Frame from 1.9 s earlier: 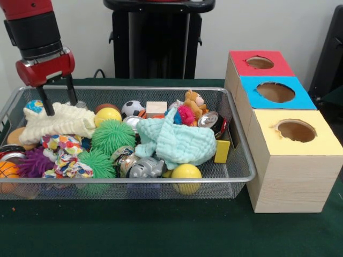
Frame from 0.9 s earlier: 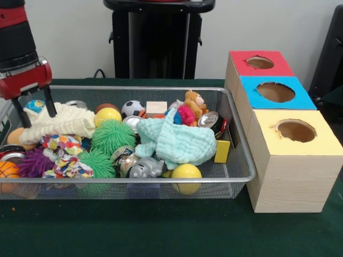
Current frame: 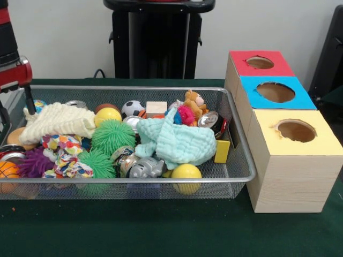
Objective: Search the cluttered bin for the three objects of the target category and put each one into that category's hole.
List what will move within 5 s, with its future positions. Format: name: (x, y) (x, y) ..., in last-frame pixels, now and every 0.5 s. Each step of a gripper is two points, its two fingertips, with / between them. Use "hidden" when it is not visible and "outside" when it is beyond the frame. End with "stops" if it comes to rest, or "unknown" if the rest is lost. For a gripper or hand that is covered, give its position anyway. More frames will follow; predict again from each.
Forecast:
cream knitted cloth: (59, 123) (59, 123) (69, 122) (93, 123) (122, 123) (131, 123) (132, 123) (129, 121) (124, 120) (119, 121) (116, 122)
mint green cloth: (176, 140) (176, 140) (176, 140) (179, 140) (193, 138) (197, 138) (198, 138) (195, 138) stops
colourful polka-dot cloth: (62, 145) (62, 145) (69, 143) (93, 139) (126, 139) (135, 146) (135, 147) (122, 147) (114, 147) stops
gripper: (28, 116)/(9, 124) (32, 121)/(15, 128) (51, 127)/(36, 134) (85, 142)/(74, 148) (118, 144)/(109, 151) (127, 142)/(116, 149) (128, 139)/(115, 146) (124, 126)/(110, 133) (108, 105)/(92, 110) (85, 88)/(67, 92) (79, 86)/(61, 90)

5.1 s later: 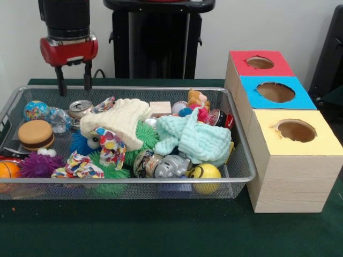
gripper: (83, 91)/(65, 96) (89, 102)/(72, 108) (79, 102)/(62, 108) (82, 105)/(66, 112) (89, 109)/(74, 116) (91, 102)/(77, 110) (96, 95)/(84, 104) (85, 100)/(74, 110) (74, 113)/(63, 123) (55, 119)/(44, 129) (28, 121)/(16, 130)

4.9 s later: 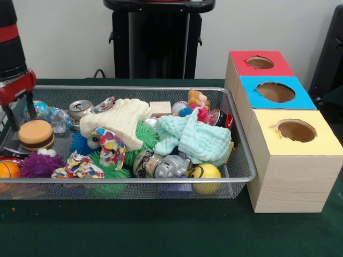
crushed gold can: (81, 115) (81, 115) (81, 115) (81, 115) (81, 115) (81, 115) (81, 115) (82, 114) (85, 110) (88, 109) (89, 109)
gripper: (32, 122)/(20, 131) (24, 118)/(11, 127) (26, 113)/(13, 122) (25, 108)/(13, 117) (36, 109)/(26, 117) (58, 109)/(50, 118) (66, 109)/(59, 118) (68, 109)/(61, 119) (70, 114)/(63, 124) (76, 119)/(69, 129) (75, 121)/(70, 128)

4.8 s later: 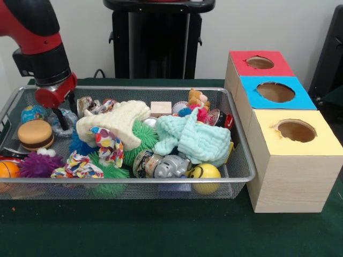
crushed clear plastic bottle: (63, 122) (64, 122) (67, 123) (74, 125) (82, 124) (53, 119) (29, 103) (32, 66) (68, 54) (99, 64) (127, 65)
crushed gold can: (88, 109) (89, 109) (90, 109) (94, 111) (83, 115) (81, 117) stops
colourful polka-dot cloth: (109, 146) (109, 146) (109, 146) (110, 147) (120, 152) (117, 152) stops
gripper: (76, 120)/(69, 129) (75, 123)/(72, 127) (80, 124)/(78, 128) (88, 126)/(86, 131) (97, 128)/(95, 132) (70, 128)/(67, 132) (40, 103)/(35, 106) (52, 67)/(47, 70) (82, 58)/(77, 61) (113, 69)/(107, 72) (142, 71)/(136, 73)

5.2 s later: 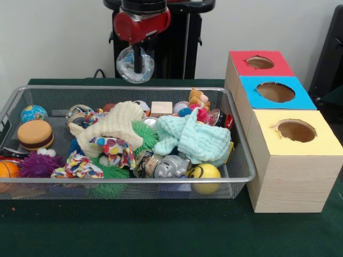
crushed clear plastic bottle: (135, 65) (158, 60) (179, 52) (192, 41) (206, 40) (227, 49) (247, 69) (266, 87) (273, 90) (272, 84) (262, 88)
gripper: (150, 69)/(145, 72) (174, 65)/(168, 68) (192, 57)/(186, 60) (205, 47)/(199, 49) (221, 47)/(214, 49) (243, 60)/(236, 62) (262, 83)/(255, 85) (280, 98)/(273, 100) (292, 97)/(285, 99) (284, 90)/(276, 92) (271, 96)/(264, 97)

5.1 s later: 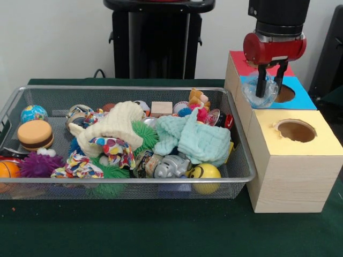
crushed clear plastic bottle: (260, 90) (267, 90) (280, 85) (277, 83) (273, 85) (273, 85) (275, 86) hidden hidden hidden hidden
gripper: (271, 96)/(263, 97) (278, 96)/(270, 97) (295, 91)/(288, 92) (286, 89)/(280, 90) (282, 92)/(276, 93) (283, 92)/(276, 93) (284, 92)/(277, 93) (288, 92)/(272, 94) (285, 91)/(269, 93) (281, 78)/(264, 80) (281, 64)/(264, 66)

